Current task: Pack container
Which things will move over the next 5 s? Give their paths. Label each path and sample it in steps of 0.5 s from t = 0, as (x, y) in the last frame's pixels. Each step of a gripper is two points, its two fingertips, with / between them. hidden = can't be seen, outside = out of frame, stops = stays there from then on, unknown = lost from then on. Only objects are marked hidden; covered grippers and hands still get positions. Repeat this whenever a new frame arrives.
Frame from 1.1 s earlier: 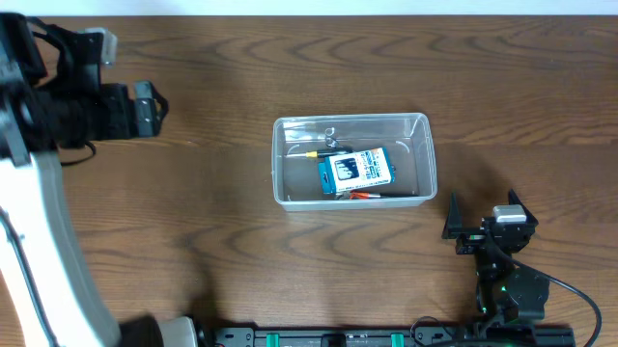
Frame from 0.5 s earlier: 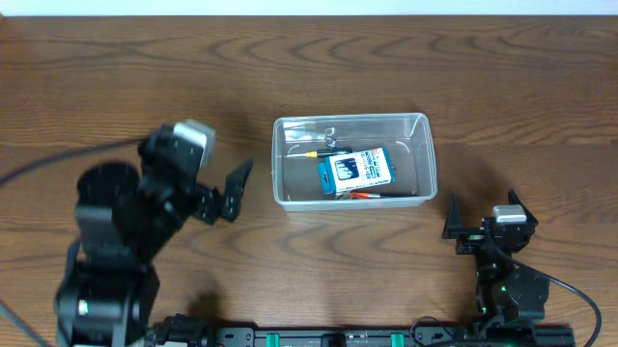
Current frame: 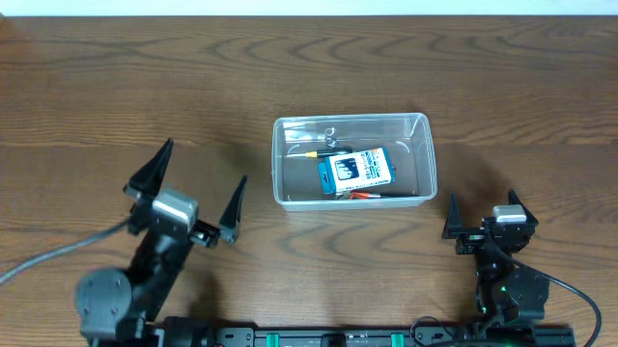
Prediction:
left gripper: (171, 139)/(245, 175) (159, 166)/(237, 197) (159, 168)/(236, 195) (159, 171)/(235, 194) (164, 175)/(237, 195) (178, 181)/(241, 202) stops

